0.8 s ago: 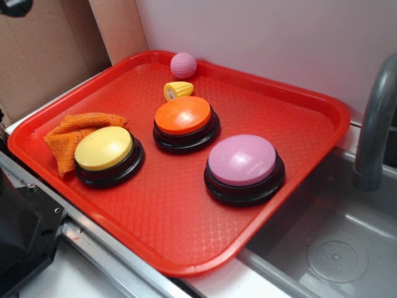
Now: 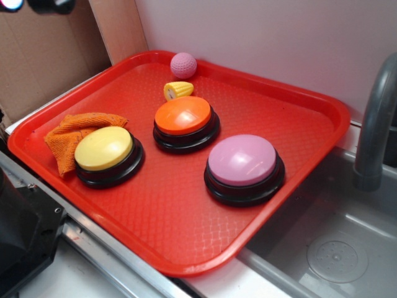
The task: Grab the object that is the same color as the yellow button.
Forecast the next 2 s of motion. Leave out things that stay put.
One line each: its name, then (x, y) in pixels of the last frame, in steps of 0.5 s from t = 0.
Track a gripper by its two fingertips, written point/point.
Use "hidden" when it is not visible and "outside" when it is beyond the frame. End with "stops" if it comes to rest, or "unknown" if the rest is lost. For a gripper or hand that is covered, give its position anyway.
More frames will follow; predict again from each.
robot's right gripper: (19, 14)/(61, 15) (80, 35)/(124, 30) (124, 69)/(166, 65) (150, 92)/(189, 87) (161, 97)/(194, 94)

